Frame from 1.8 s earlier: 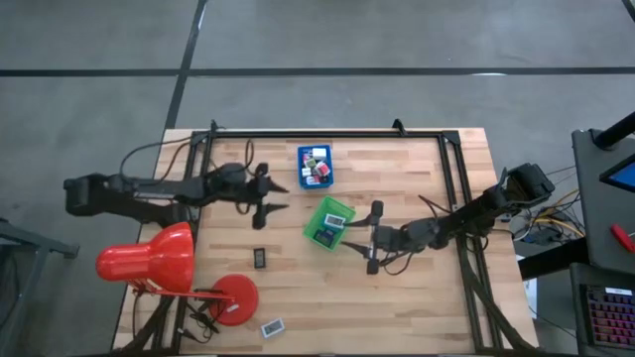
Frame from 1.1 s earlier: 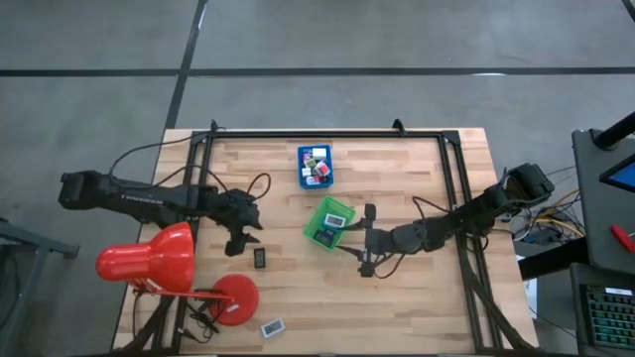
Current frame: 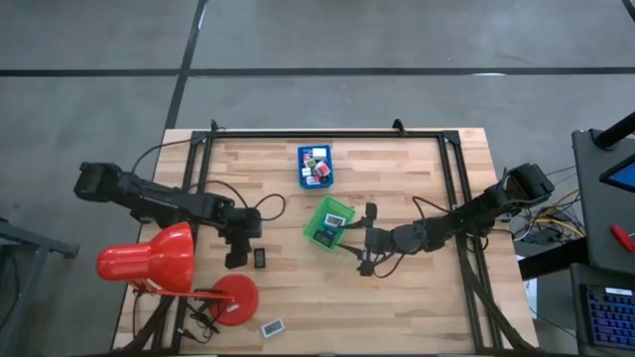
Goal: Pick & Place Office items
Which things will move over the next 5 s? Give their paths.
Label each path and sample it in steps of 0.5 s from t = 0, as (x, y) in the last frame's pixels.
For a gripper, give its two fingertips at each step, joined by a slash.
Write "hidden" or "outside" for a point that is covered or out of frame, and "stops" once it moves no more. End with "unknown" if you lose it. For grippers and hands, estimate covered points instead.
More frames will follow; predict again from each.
black digital thermometer: (260, 258) (261, 258) (276, 257) (281, 251) (281, 251) (281, 251) (281, 251) (282, 250) (284, 248) (287, 248) (293, 241)
robot's left gripper: (250, 250)/(250, 250) (254, 258)/(254, 258) (271, 261)/(271, 261) (285, 250)/(285, 250) (279, 244)/(278, 249) (282, 243)/(277, 258) (282, 241)/(278, 256) (283, 242)/(279, 257) (284, 244)/(282, 252) (288, 244)/(286, 252) (296, 238)/(294, 247)

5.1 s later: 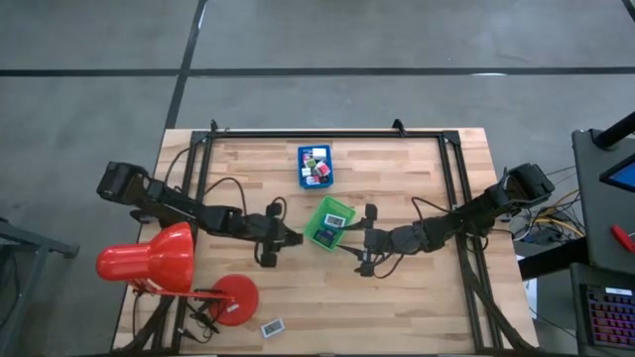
black digital thermometer: (295, 239) (301, 226) (307, 222) (318, 226) stops
robot's left gripper: (296, 236)/(295, 244) (303, 223)/(303, 232) (309, 218)/(308, 227) (322, 223)/(321, 231) (323, 224)/(322, 232) (325, 221)/(322, 235) (323, 226)/(320, 238) (295, 256)/(295, 256) (275, 285)/(275, 285) (267, 307)/(267, 307) (254, 326)/(254, 326)

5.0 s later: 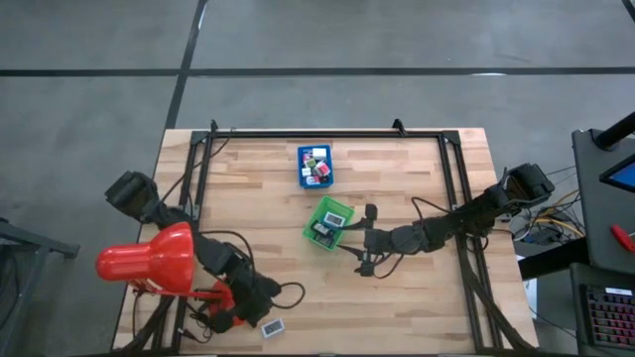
white digital thermometer: (273, 327) (273, 327) (273, 327) (274, 327) (277, 326) (298, 310) (313, 295) stops
robot's left gripper: (254, 326)/(254, 326) (253, 334)/(253, 334) (258, 336)/(258, 336) (258, 337)/(258, 337) (267, 334)/(267, 334) (288, 316)/(288, 316) (308, 284)/(308, 284) (305, 265)/(304, 269) (287, 242)/(286, 249) (279, 232)/(279, 240) (276, 223)/(277, 231)
robot's right gripper: (337, 244)/(338, 229) (337, 244)/(338, 229) (337, 244)/(339, 229) (337, 242)/(339, 227) (343, 238)/(346, 223) (348, 234)/(353, 219) (347, 241)/(351, 226) (346, 254)/(348, 239) (335, 263)/(339, 247) (321, 286)/(325, 264) (313, 298)/(318, 277)

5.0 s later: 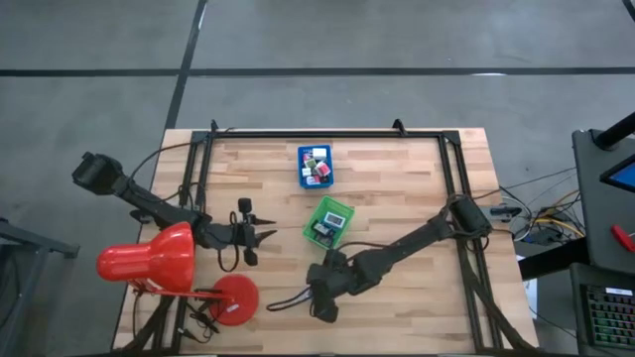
white digital thermometer: (316, 295) hidden hidden hidden hidden hidden hidden hidden hidden (301, 273) (317, 231)
robot's right gripper: (313, 298)/(318, 277) (313, 302)/(319, 282) (313, 303)/(319, 283) (314, 303)/(319, 287) (318, 302)/(320, 294) (318, 303)/(320, 294) (294, 295)/(295, 287) (279, 305)/(278, 296) (296, 305)/(295, 296) (291, 277)/(293, 269) (312, 231)/(318, 226)

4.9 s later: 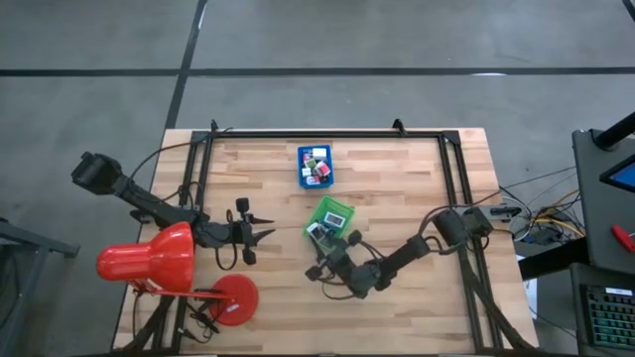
white digital thermometer: (316, 232) (319, 226) (320, 225) (323, 230) (323, 230) (324, 231) (327, 232) stops
robot's left gripper: (274, 222)/(275, 229) (274, 222)/(275, 230) (274, 223)/(275, 231) (275, 224)/(275, 231) (275, 224)/(275, 231) (275, 223)/(275, 231) (275, 223)/(275, 231) (275, 224)/(276, 232) (263, 232)/(262, 240) (247, 225)/(246, 233) (244, 221)/(244, 229)
robot's right gripper: (312, 234)/(318, 228) (314, 224)/(321, 219) (317, 229)/(322, 223) (327, 236)/(331, 230) (328, 235)/(332, 229) (325, 239)/(333, 227) (319, 234)/(327, 221) (297, 236)/(302, 219) (290, 282)/(286, 262) (309, 284)/(303, 266) (358, 272)/(351, 254)

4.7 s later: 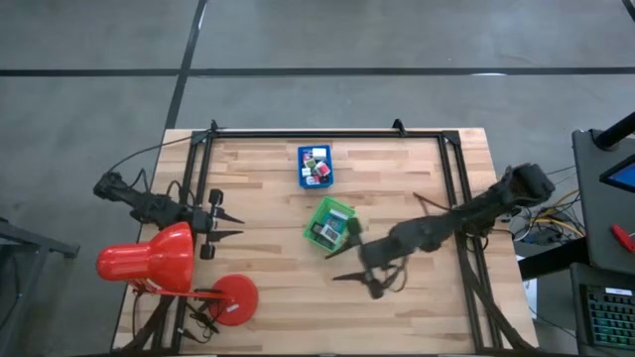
robot's left gripper: (244, 222)/(243, 230) (244, 219)/(244, 227) (241, 209)/(241, 217) (241, 209)/(241, 216) (240, 208)/(240, 216) (241, 207)/(241, 216) (243, 210)/(244, 218) stops
robot's right gripper: (330, 277)/(324, 259) (372, 269)/(365, 251) (403, 265)/(395, 249) (399, 260)/(392, 243) (380, 222)/(381, 210) (382, 225)/(381, 216) (383, 211)/(383, 205) (388, 217)/(388, 215) (402, 223)/(402, 223) (404, 219)/(404, 219) (406, 217)/(406, 217)

